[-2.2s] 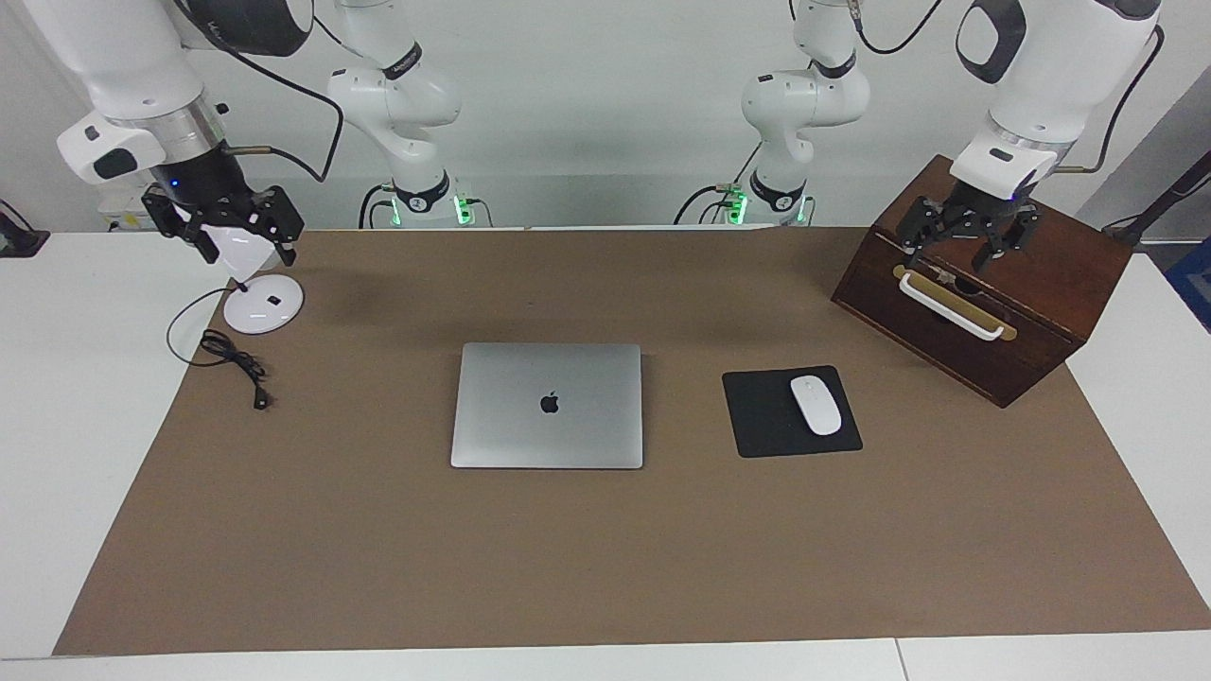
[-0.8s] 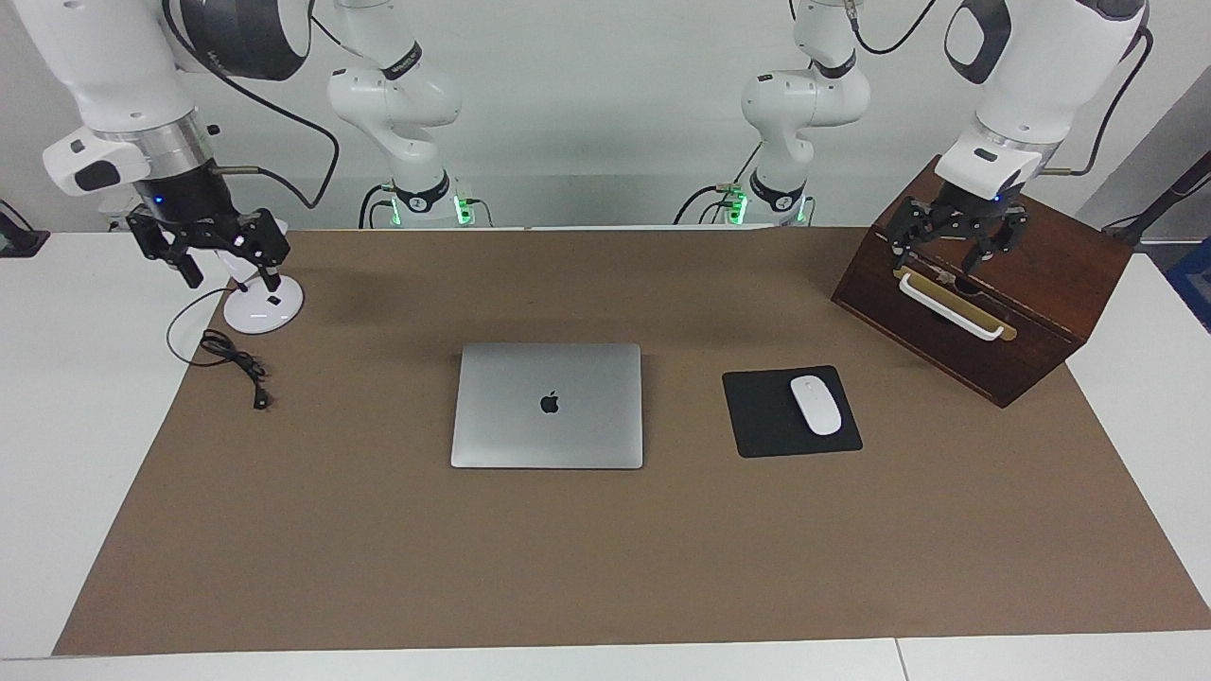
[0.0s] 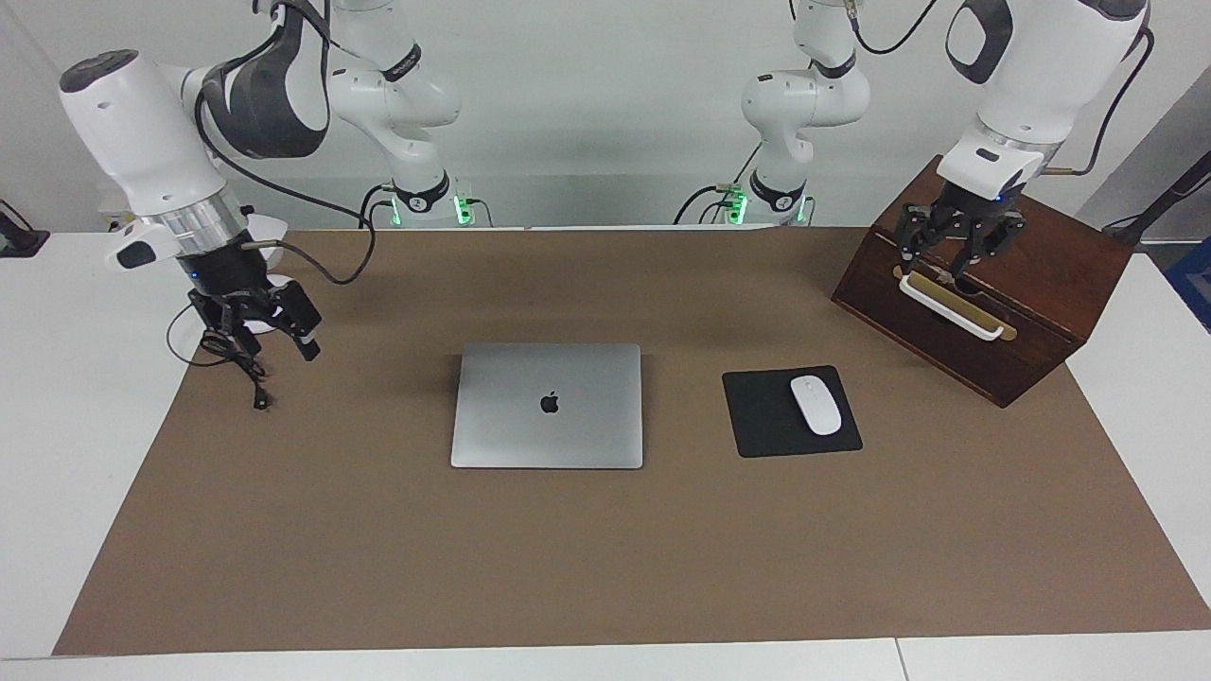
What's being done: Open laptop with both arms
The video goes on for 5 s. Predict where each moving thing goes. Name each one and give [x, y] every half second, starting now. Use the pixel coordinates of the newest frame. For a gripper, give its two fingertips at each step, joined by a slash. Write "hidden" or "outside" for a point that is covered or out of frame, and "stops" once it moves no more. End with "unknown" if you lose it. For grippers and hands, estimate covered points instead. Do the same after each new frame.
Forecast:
robot's left gripper: [908, 268]/[955, 270] [934, 272]/[934, 272] [932, 279]/[932, 279] [842, 306]/[843, 306] [772, 305]/[772, 305] [724, 319]/[725, 320] [692, 342]/[693, 343] [663, 342]/[664, 342] [646, 336]/[647, 337] [634, 342]/[634, 342] [625, 353]/[626, 353]
robot's right gripper: [257, 354]/[312, 357] [326, 386]/[358, 390] [432, 389]/[451, 394] [484, 363]/[494, 369] [508, 328]/[517, 336] [513, 324]/[523, 334] [512, 328]/[523, 340] [512, 337]/[525, 350] [505, 349]/[515, 361] stops

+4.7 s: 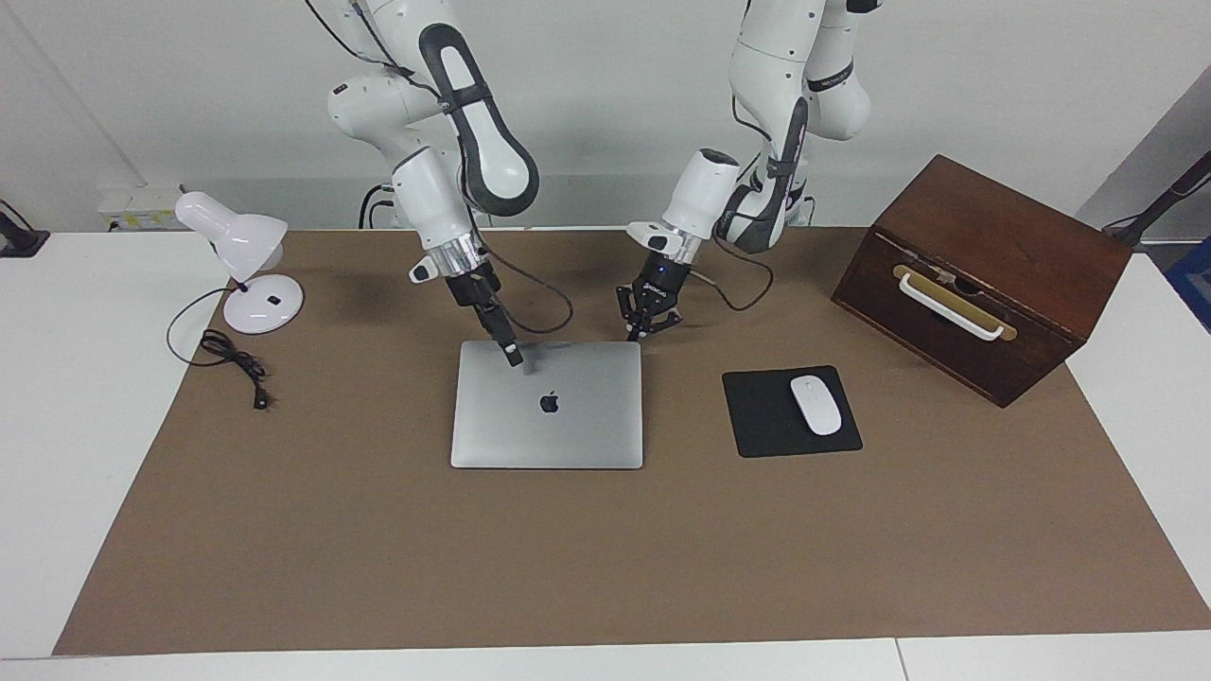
robot's left gripper: [629, 347]/[629, 347] [625, 357]/[625, 358] [626, 366]/[626, 366] [626, 366]/[626, 366] [627, 367]/[627, 367] [627, 367]/[627, 367] [627, 367]/[627, 367] [627, 367]/[627, 367] [627, 367]/[628, 367] [631, 369]/[631, 369] [643, 374]/[643, 374]
robot's right gripper: [506, 351]/[517, 364] [506, 351]/[517, 364] [504, 353]/[515, 365] [506, 361]/[517, 372] [519, 376]/[529, 382] [504, 400]/[512, 404] [488, 419]/[491, 423] [498, 449]/[504, 456] [503, 464]/[510, 471] [499, 429]/[502, 426] [479, 335]/[483, 295]

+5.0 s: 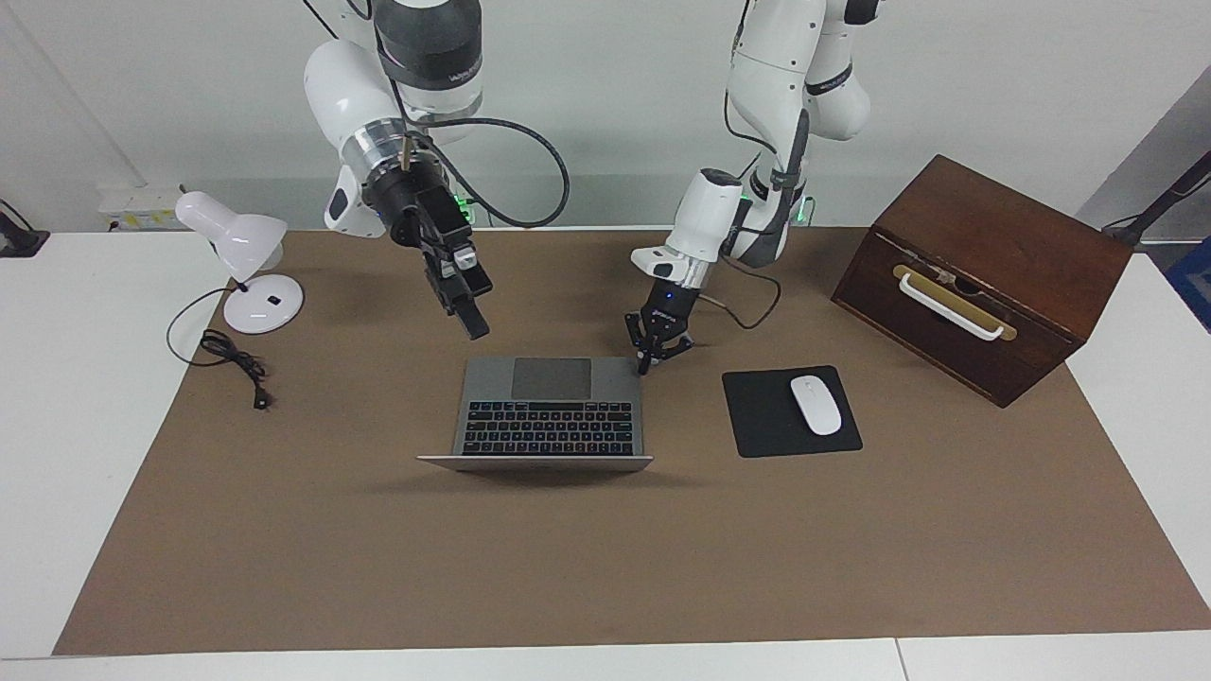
robot's left gripper: [642, 374]/[643, 374] [676, 369]/[676, 369] [747, 369]/[768, 375] [845, 328]/[909, 336] [952, 275]/[1017, 274] [946, 249]/[1010, 249] stops
robot's right gripper: [480, 335]/[483, 295] [399, 376]/[448, 347] [274, 310]/[337, 299] [210, 255]/[279, 253] [239, 239]/[311, 242] [242, 238]/[312, 242] [242, 240]/[312, 243] [248, 263]/[317, 267] [240, 264]/[308, 269] stops

